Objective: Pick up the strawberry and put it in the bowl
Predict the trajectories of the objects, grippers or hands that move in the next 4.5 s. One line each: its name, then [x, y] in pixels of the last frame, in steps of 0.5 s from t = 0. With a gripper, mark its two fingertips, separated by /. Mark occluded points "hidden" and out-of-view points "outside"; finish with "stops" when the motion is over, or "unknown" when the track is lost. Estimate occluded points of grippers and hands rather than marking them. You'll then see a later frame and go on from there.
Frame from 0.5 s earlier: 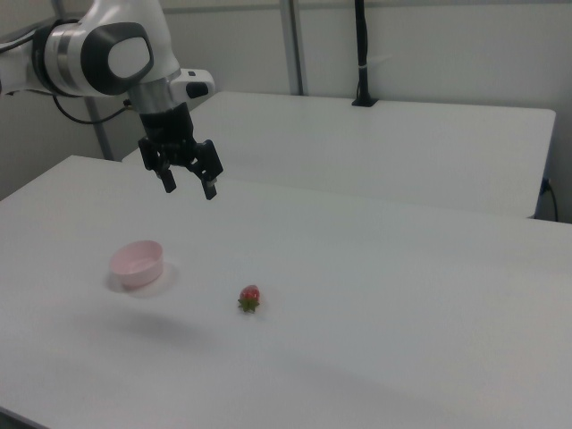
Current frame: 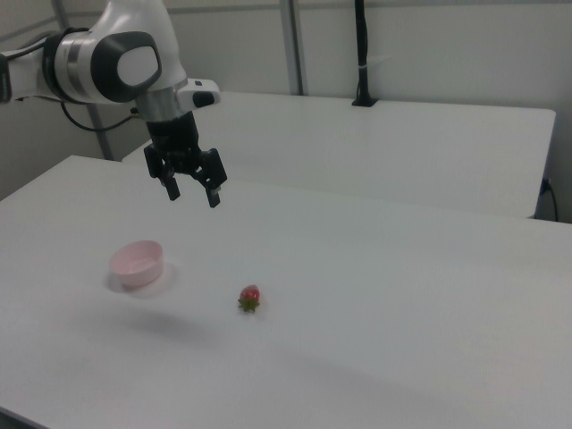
red strawberry: [249, 298] [249, 298] [249, 298] [249, 298] [228, 277] [200, 248] [159, 244] [131, 249] [136, 257] [140, 265]
gripper: [215, 205]/[178, 199] [220, 223]/[182, 219] [253, 265]/[216, 262] [270, 295]/[236, 295] [261, 302]/[243, 302] [240, 261]/[222, 261] [144, 243]/[127, 244] [150, 252]/[126, 252] [155, 232]/[124, 228] [205, 193]/[170, 187]

